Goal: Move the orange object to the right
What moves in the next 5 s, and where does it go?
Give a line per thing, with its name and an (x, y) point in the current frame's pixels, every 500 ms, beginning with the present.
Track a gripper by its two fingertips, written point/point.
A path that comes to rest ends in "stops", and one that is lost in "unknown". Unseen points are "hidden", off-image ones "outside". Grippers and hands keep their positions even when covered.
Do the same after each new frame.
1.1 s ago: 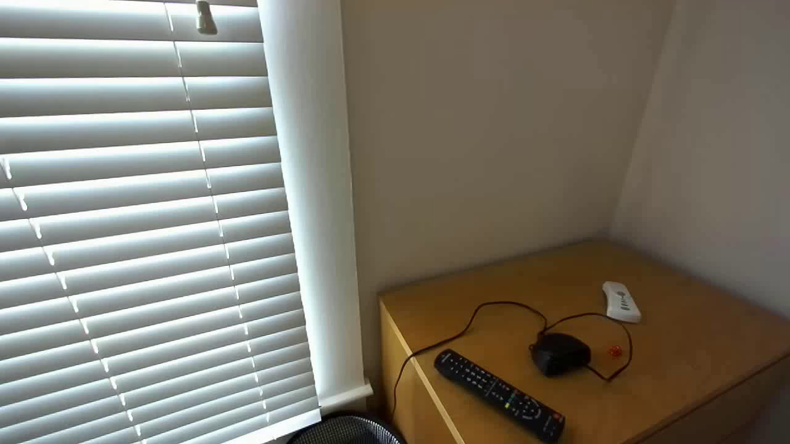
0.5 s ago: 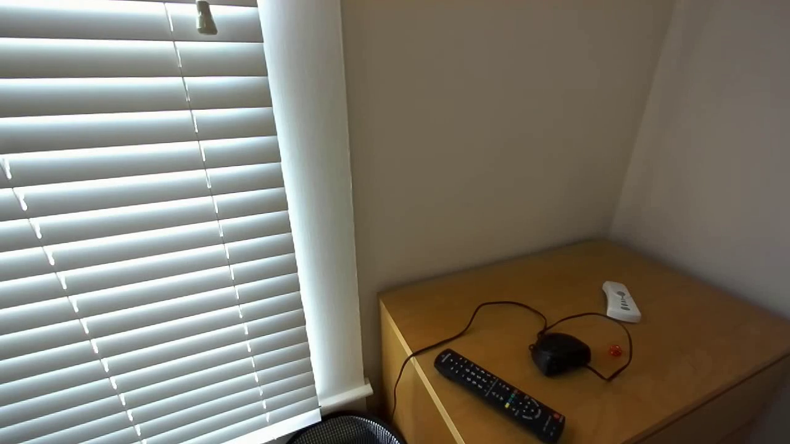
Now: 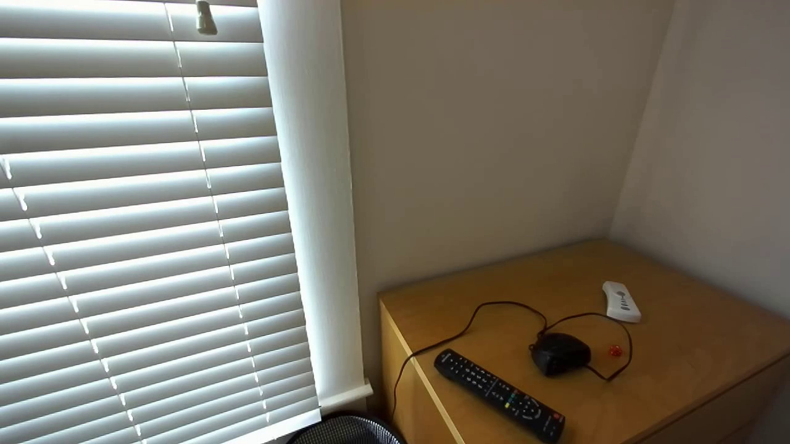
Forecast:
gripper: outside outside (766, 288)/(781, 324) (724, 306)/(737, 342) (721, 303)/(734, 338) (702, 317)/(722, 352) (672, 325)/(694, 357) (655, 334)/(677, 365) (635, 338)/(659, 369) (621, 342)/(644, 370) (615, 343)/(631, 363)

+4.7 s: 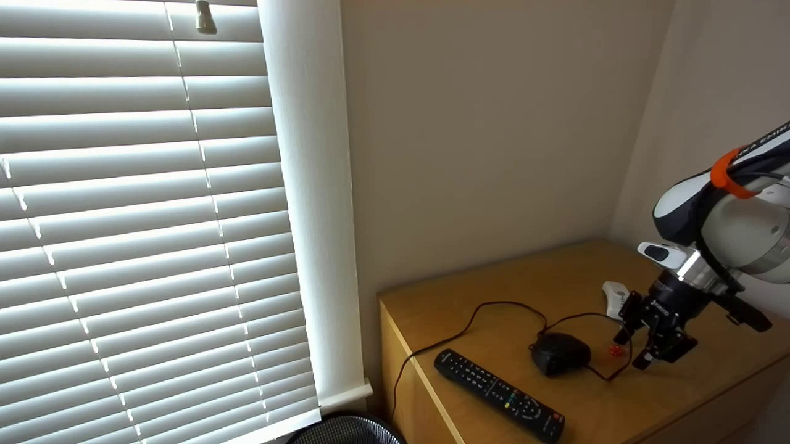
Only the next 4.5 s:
small red-orange object: (615, 352) (615, 351) (614, 350) (632, 329) hidden hidden (683, 270) (656, 293) hidden hidden
gripper: (619, 345)/(638, 368) (613, 343)/(628, 362) (611, 350)/(616, 356) (624, 336)/(627, 341) (657, 304)/(657, 308) (666, 277)/(663, 281) (679, 268)/(675, 271) (698, 276)/(687, 281) (703, 258)/(676, 269) (711, 256)/(682, 267)

